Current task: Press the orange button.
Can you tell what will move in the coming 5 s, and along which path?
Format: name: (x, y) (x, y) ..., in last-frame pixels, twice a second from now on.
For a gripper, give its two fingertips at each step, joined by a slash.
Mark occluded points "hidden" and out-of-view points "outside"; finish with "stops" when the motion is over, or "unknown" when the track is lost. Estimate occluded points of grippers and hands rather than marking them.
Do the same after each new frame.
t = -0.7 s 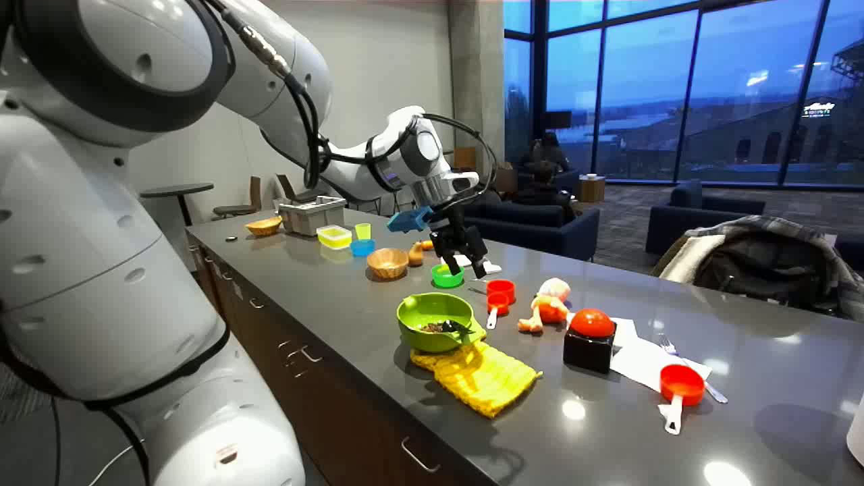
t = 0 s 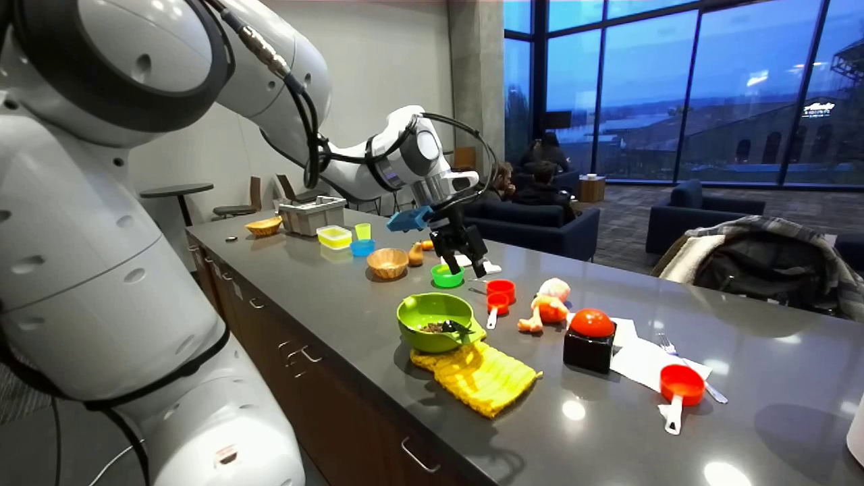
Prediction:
gripper: (482, 276)/(458, 274) (483, 277)/(458, 274) (507, 274)/(480, 272) (527, 262)/(495, 261) (549, 262)/(517, 261) (550, 263)/(518, 262) (562, 268)/(527, 266) (571, 276)/(534, 271) (583, 293)/(547, 287) (578, 298)/(564, 296) (580, 288)/(579, 288)

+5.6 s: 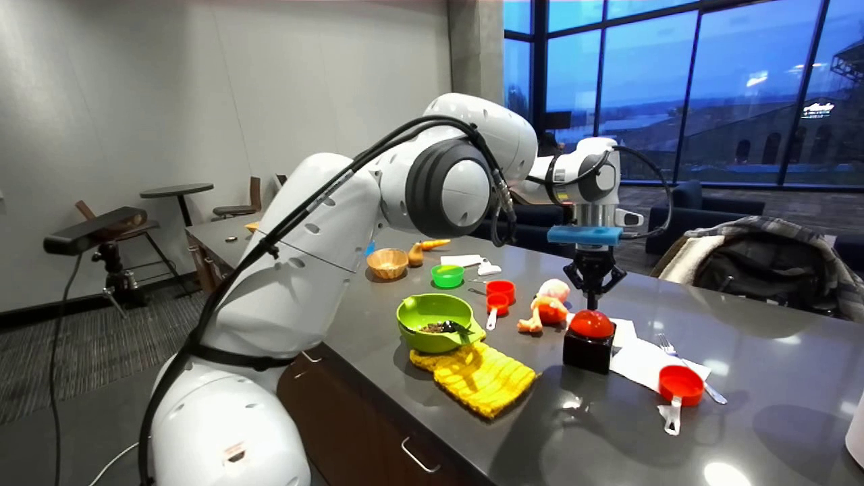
gripper: (592, 308)/(592, 308) (594, 314)/(594, 314) (594, 314)/(594, 314) (594, 315)/(593, 315) (594, 315)/(593, 315) (593, 315)/(593, 315) (593, 308)/(592, 308) (593, 286)/(593, 286) (591, 289)/(591, 289) (598, 291)/(579, 287) (593, 275)/(558, 268)

